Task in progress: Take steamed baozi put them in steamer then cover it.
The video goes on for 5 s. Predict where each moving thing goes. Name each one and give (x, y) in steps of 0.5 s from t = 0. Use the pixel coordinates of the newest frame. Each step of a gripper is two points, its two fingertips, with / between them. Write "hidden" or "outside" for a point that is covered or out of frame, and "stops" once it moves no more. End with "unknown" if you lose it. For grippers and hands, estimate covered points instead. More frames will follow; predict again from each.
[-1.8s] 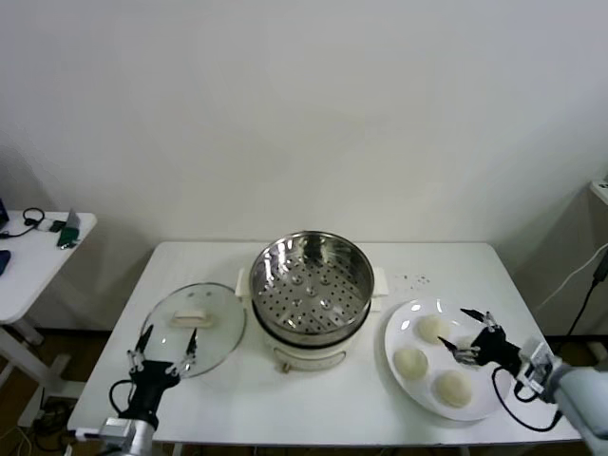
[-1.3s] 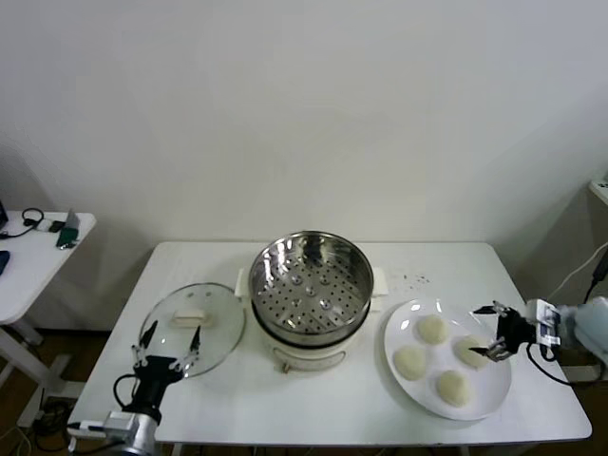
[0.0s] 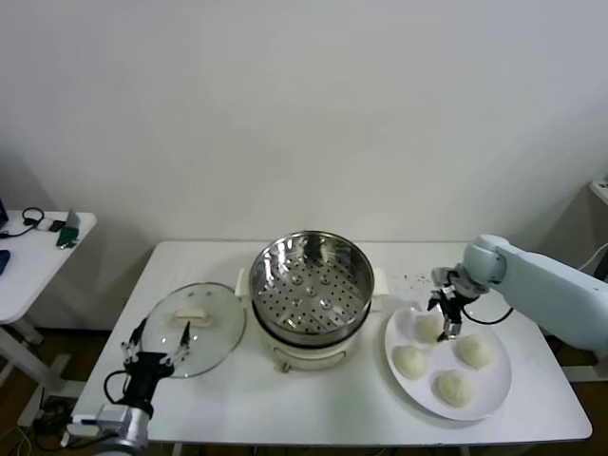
white baozi: (432, 329) (431, 328) (430, 317) (413, 284) (370, 239) (333, 248) (317, 264) stops
robot's right gripper: (427, 312)/(435, 343) (427, 314)/(436, 344) (427, 308)/(437, 336) (405, 246)/(422, 273) (348, 223)/(375, 244) (310, 248)/(341, 259) (298, 263)/(328, 270) (294, 260)/(327, 268) (319, 236)/(352, 254) (390, 249)/(411, 282) (422, 305)/(437, 341)

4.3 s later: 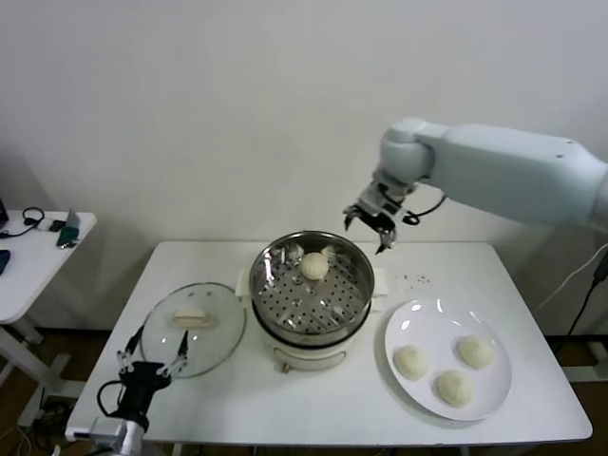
white baozi: (410, 362) (410, 362) (410, 362) (410, 362) (410, 361) (411, 358) (405, 324) (394, 270) (346, 257) (300, 265) (290, 284)
robot's right gripper: (359, 234)/(385, 263) (421, 282)/(437, 317) (420, 331)/(434, 367) (414, 342)/(426, 378) (403, 345)/(414, 380) (405, 346)/(415, 376) (410, 314)/(419, 344) (390, 253)/(400, 283) (334, 239)/(343, 268) (291, 257)/(301, 285) (282, 276)/(292, 304)

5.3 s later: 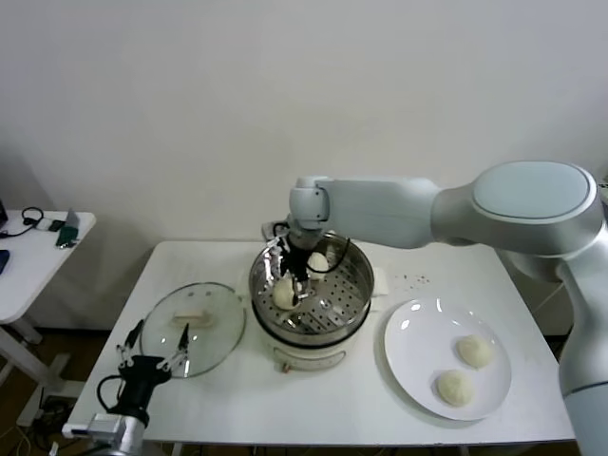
white baozi: (454, 388) (454, 388) (454, 388) (454, 388) (454, 388) (454, 388) (454, 387) (452, 382) (443, 345) (419, 313) (364, 289)
robot's right gripper: (282, 276)/(293, 306) (299, 258)/(311, 289) (372, 264)/(388, 299) (424, 315)/(443, 352) (443, 358)/(463, 398) (448, 367)/(468, 406) (445, 370)/(464, 406) (445, 372)/(462, 406) (441, 355)/(459, 387) (400, 280)/(427, 305) (340, 266)/(374, 279)

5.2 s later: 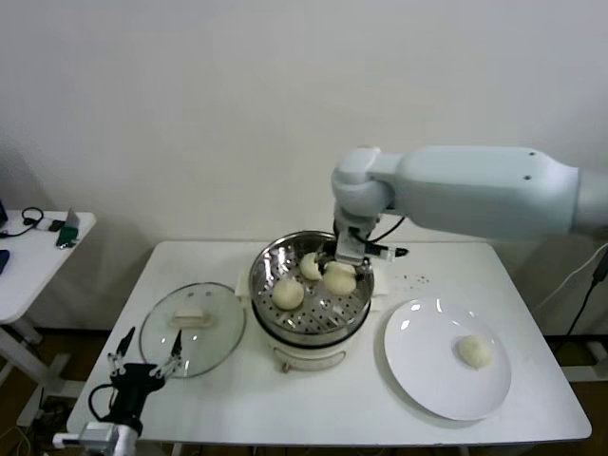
white baozi: (339, 277) (328, 302) (321, 318) stops
white baozi: (474, 351) (474, 351) (474, 351) (474, 351) (474, 351) (474, 351) (474, 351) (474, 351) (474, 351) (475, 347) (459, 317)
robot's left gripper: (133, 329)/(178, 332) (132, 333)/(176, 335) (136, 328)/(181, 330) (139, 325)/(183, 328) (145, 320)/(189, 323) (146, 320)/(190, 324) (142, 325)/(187, 328) stops
robot's right gripper: (320, 278)/(354, 287) (304, 310)/(338, 314) (300, 318)/(339, 321) (313, 280)/(351, 291) (362, 242)/(386, 271) (423, 264)/(436, 299) (459, 312)/(471, 347) (469, 331)/(481, 367) (466, 334)/(477, 369) (468, 335)/(477, 364) (453, 308)/(460, 336)

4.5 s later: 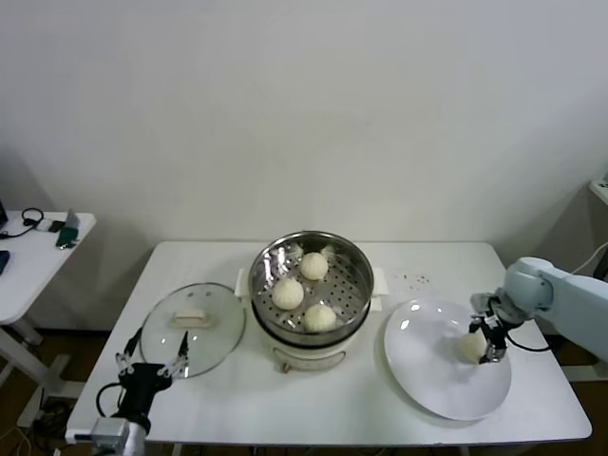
white baozi: (475, 347) (459, 317) (415, 257) (360, 242) (338, 270) (341, 284) stops
robot's left gripper: (139, 330)/(184, 333) (141, 328)/(185, 330) (149, 323)/(193, 326) (151, 323)/(195, 327) (146, 322)/(190, 326) (145, 321)/(189, 325) (145, 318)/(189, 322) (144, 316)/(188, 320) (143, 312)/(188, 316) (142, 305)/(188, 310) (135, 303)/(181, 311)
robot's right gripper: (468, 335)/(477, 364) (453, 308)/(460, 336) (412, 244)/(419, 271) (353, 230)/(359, 257) (334, 262)/(342, 288) (339, 276)/(347, 302) (337, 269)/(346, 300) (332, 241)/(338, 274) (332, 204)/(326, 241) (375, 193)/(353, 225) (416, 205)/(383, 228)

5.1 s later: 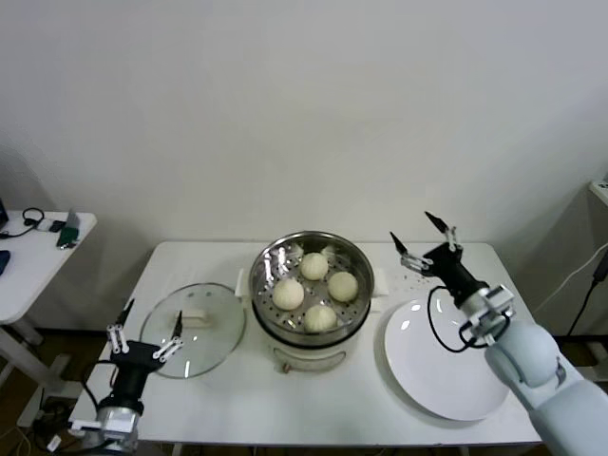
glass lid with white handle: (193, 330) (193, 330) (193, 330) (193, 330) (193, 330) (191, 328) (187, 326) (184, 324) (165, 317) (162, 296) (173, 275)
robot's left gripper: (133, 302)/(179, 312) (154, 312)/(179, 336) (186, 312)/(197, 337) (189, 301)/(195, 325) (188, 294)/(193, 316) (186, 287)/(191, 310) (190, 294)/(193, 305) (189, 299)/(190, 301) (167, 288)/(168, 290) (137, 266)/(139, 268) (171, 236)/(173, 239)
robot's right gripper: (426, 212)/(391, 232) (474, 260)/(434, 270) (483, 284)/(443, 291) (491, 291)/(449, 297) (492, 292)/(451, 299) (488, 295)/(447, 302) (483, 299)/(442, 306) (483, 300)/(442, 308) (488, 298)/(447, 305) (482, 294)/(443, 303) (476, 288)/(439, 298)

